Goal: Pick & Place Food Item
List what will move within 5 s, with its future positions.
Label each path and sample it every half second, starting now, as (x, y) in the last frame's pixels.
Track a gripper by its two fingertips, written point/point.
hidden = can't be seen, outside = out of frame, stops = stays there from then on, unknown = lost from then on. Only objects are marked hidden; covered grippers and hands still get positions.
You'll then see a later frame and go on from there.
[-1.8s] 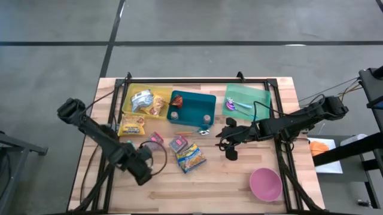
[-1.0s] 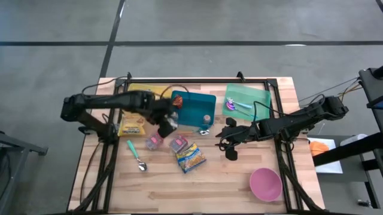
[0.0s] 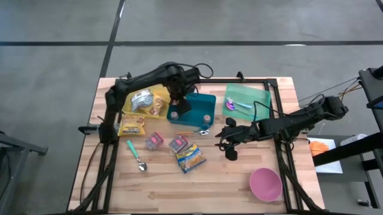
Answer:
robot's left gripper: (177, 98)/(181, 107) (175, 97)/(179, 105) (176, 102)/(180, 110) (177, 104)/(180, 113) (179, 107)/(182, 116) (181, 109)/(184, 117) (179, 111)/(181, 120) (180, 110)/(182, 119) (181, 108)/(183, 117) (178, 106)/(180, 115) (175, 101)/(178, 111)

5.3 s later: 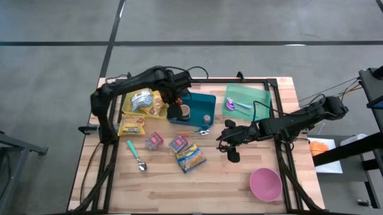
robot's left gripper: (172, 100)/(175, 110) (171, 108)/(175, 117) (166, 117)/(170, 126) (166, 136)/(167, 147) (165, 140)/(167, 152) (141, 123)/(151, 127) (138, 121)/(148, 125) (139, 122)/(148, 126) (135, 122)/(144, 126) (138, 123)/(146, 127) (138, 125)/(144, 128)
robot's right gripper: (217, 148)/(216, 141) (213, 147)/(213, 140) (204, 150)/(204, 143) (206, 145)/(207, 137) (212, 144)/(213, 137) (213, 146)/(214, 139) (214, 148)/(214, 141) stops

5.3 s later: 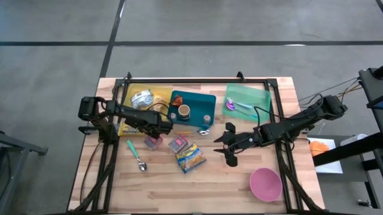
yellow snack bag: (132, 125) (132, 126) (133, 126) (138, 126) (141, 123) hidden hidden hidden (147, 102) stops
robot's left gripper: (137, 125)/(143, 128) (140, 127)/(140, 127) (139, 128)/(139, 128) (140, 124)/(140, 124) (144, 120)/(144, 120) (147, 111)/(147, 111) (146, 95)/(146, 95) (140, 93)/(140, 93) (150, 96)/(150, 96) (153, 102)/(153, 102) (157, 102)/(157, 102)
robot's right gripper: (214, 150)/(214, 143) (214, 150)/(214, 143) (214, 150)/(214, 143) (214, 150)/(214, 143) (214, 150)/(214, 143) (214, 150)/(214, 143) (214, 150)/(214, 143) (214, 150)/(214, 143) (214, 150)/(214, 143) (211, 149)/(210, 141) (209, 143)/(208, 135)

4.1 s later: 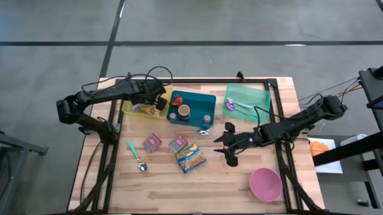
robot's left gripper: (152, 98)/(152, 98) (155, 103)/(155, 103) (157, 103)/(157, 103) (158, 104)/(158, 104) (159, 105)/(161, 106) (158, 102)/(164, 107) (155, 102)/(161, 107) (152, 119)/(157, 126) (152, 119)/(158, 125) (151, 120)/(158, 126) (153, 126)/(161, 134)
robot's right gripper: (214, 150)/(214, 143) (210, 147)/(209, 139) (208, 143)/(208, 135) (207, 139)/(207, 131) stops

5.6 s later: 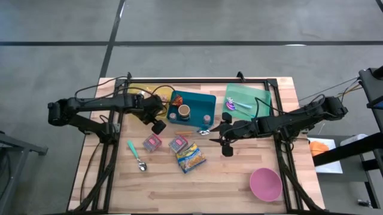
clear box with pink contents: (152, 143) (152, 143) (152, 143) (152, 143) (152, 143) (152, 143) (152, 143) (154, 146) (162, 150) (173, 155) (173, 157)
robot's left gripper: (154, 120)/(163, 129) (157, 120)/(164, 130) (158, 123)/(164, 133) (151, 132)/(159, 141) (147, 133)/(156, 144) (148, 136)/(156, 147) (149, 136)/(156, 148) (151, 142)/(156, 151) (160, 151)/(164, 159) (177, 156)/(175, 164) (177, 156)/(174, 165)
robot's right gripper: (210, 140)/(210, 132) (210, 141)/(210, 133) (210, 141)/(210, 133) (210, 141)/(210, 133) (210, 141)/(210, 133) (210, 142)/(210, 134) (210, 143)/(210, 135) (210, 143)/(210, 135) (210, 145)/(209, 137) (205, 157)/(201, 150) (191, 160)/(186, 149)

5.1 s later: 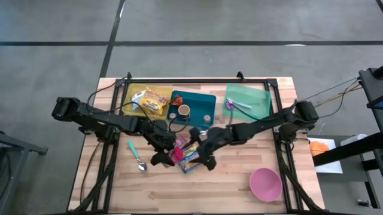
clear box with pink contents: (173, 157) (172, 158) (171, 161) stops
robot's left gripper: (177, 156)/(174, 165) (176, 157)/(173, 166) (175, 160)/(169, 169) (172, 164)/(164, 172) (173, 164)/(164, 172) (173, 164)/(163, 172) (172, 165)/(162, 172) (172, 164)/(163, 172) (172, 164)/(164, 172) (171, 164)/(161, 173) (165, 155)/(157, 167)
robot's right gripper: (189, 162)/(183, 150) (182, 164)/(174, 149) (182, 174)/(173, 159) (180, 176)/(171, 160) (177, 173)/(169, 157) (174, 169)/(166, 153) (172, 165)/(167, 156) (172, 165)/(168, 156) (173, 165)/(169, 157) (174, 166)/(170, 157) (176, 165)/(172, 156)

